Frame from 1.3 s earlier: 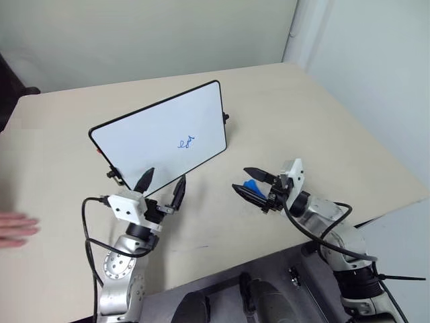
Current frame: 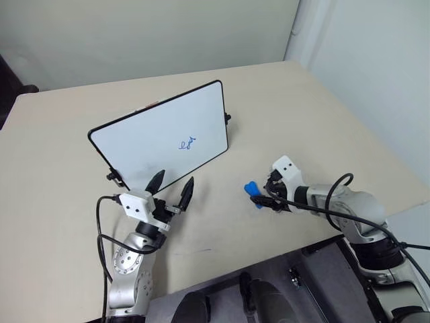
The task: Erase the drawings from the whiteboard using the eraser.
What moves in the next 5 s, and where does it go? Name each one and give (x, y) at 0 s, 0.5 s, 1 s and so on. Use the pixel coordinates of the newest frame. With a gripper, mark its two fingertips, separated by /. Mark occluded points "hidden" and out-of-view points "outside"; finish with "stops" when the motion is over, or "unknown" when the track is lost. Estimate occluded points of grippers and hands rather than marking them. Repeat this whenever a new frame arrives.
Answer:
blue bone-shaped eraser: (255, 194) (255, 193) (248, 177) (225, 154) (200, 146) (177, 153) (186, 147) (199, 140) (189, 142) (179, 143) (194, 142)
right gripper: (250, 198)/(263, 187) (251, 196)/(259, 190) (243, 179)/(251, 175) (220, 156)/(228, 152) (195, 148)/(204, 144) (173, 155)/(181, 151) (182, 148)/(190, 144) (195, 141)/(203, 137) (185, 143)/(192, 139) (174, 145)/(182, 141) (189, 143)/(197, 139)

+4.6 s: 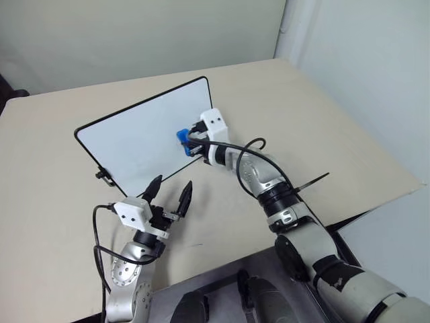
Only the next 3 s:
blue bone-shaped eraser: (186, 142) (196, 142) (175, 145) (184, 147) (212, 160) (242, 175) (267, 188)
right gripper: (181, 143)/(189, 139) (191, 143)/(199, 139) (171, 147)/(179, 143) (180, 149)/(188, 145) (207, 161)/(216, 157) (237, 176)/(246, 173) (263, 190)/(271, 186)

